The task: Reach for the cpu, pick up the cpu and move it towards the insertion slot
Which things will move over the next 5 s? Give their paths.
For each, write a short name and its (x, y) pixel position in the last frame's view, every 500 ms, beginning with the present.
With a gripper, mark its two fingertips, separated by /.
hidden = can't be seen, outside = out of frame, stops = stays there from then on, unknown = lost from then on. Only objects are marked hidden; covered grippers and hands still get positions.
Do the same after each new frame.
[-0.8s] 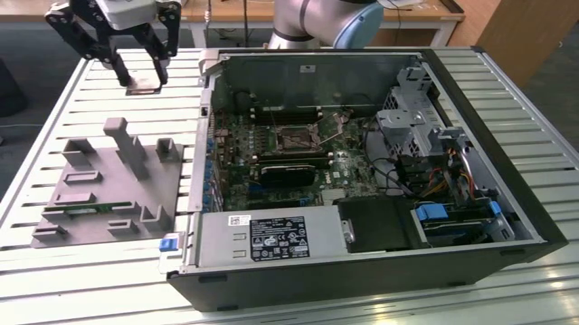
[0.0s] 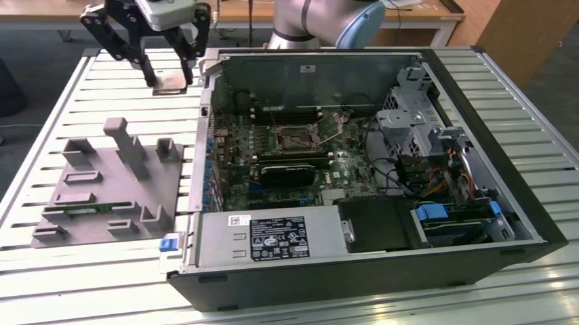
silver square CPU: (169, 82) (185, 83) (202, 83) (216, 83) (230, 84) (242, 84) (253, 85) (262, 85) (271, 85) (280, 85) (288, 85)
gripper: (193, 81)/(162, 83) (209, 82)/(177, 83) (224, 82)/(193, 84) (238, 83)/(207, 84) (251, 83)/(221, 85) (263, 84)/(233, 85) (273, 84)/(244, 85) (282, 84)/(253, 85) (289, 85)/(261, 86) (297, 85)/(269, 86) (305, 85)/(277, 86)

